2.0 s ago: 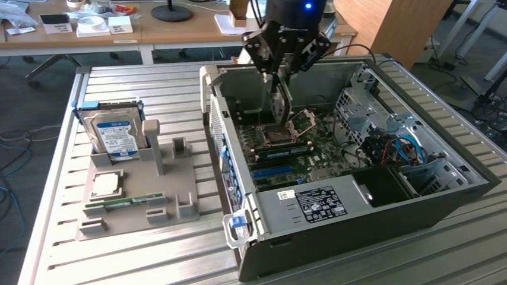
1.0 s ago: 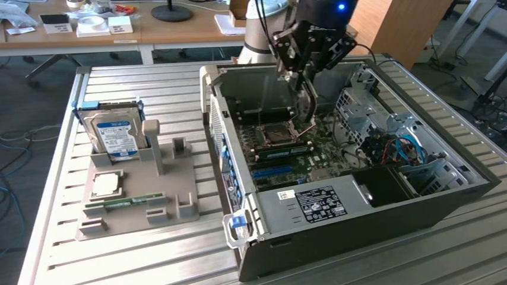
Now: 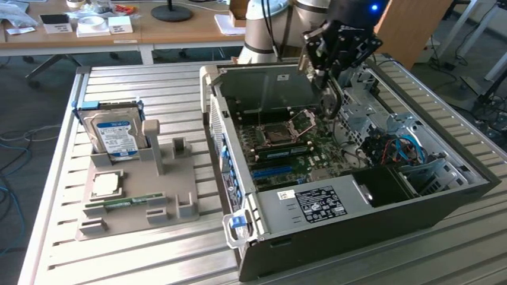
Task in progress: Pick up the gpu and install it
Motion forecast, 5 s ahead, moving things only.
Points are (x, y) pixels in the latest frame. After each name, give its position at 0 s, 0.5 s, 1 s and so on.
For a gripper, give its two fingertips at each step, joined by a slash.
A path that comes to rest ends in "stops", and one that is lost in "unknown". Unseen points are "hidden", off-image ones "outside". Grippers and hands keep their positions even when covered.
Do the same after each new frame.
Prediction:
graphics card: (324, 84) (333, 83) (342, 81) (351, 80) (353, 80) (355, 79) (357, 79) stops
gripper: (326, 85)/(318, 85) (337, 84)/(329, 84) (347, 83)/(339, 83) (357, 82)/(349, 82) (362, 81)/(355, 81) (363, 81)/(355, 81) (365, 81)/(357, 81) stops

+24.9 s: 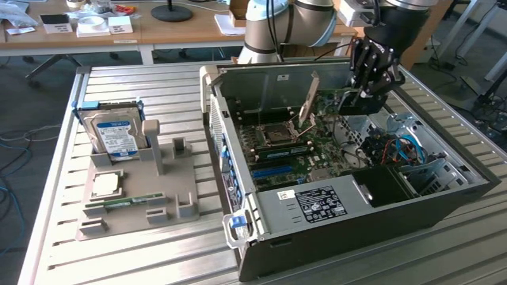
graphics card: (344, 102) (341, 103) (337, 104) (334, 105) (332, 105) (329, 105) (327, 105) (323, 106) (320, 106) stops
gripper: (354, 98)/(358, 104) (351, 99)/(355, 105) (347, 100)/(351, 106) (343, 100)/(347, 106) (342, 100)/(346, 106) (341, 101)/(345, 107) (337, 101)/(341, 107) (333, 102)/(337, 108) (330, 102)/(334, 108) (328, 103)/(332, 109) (326, 104)/(329, 110)

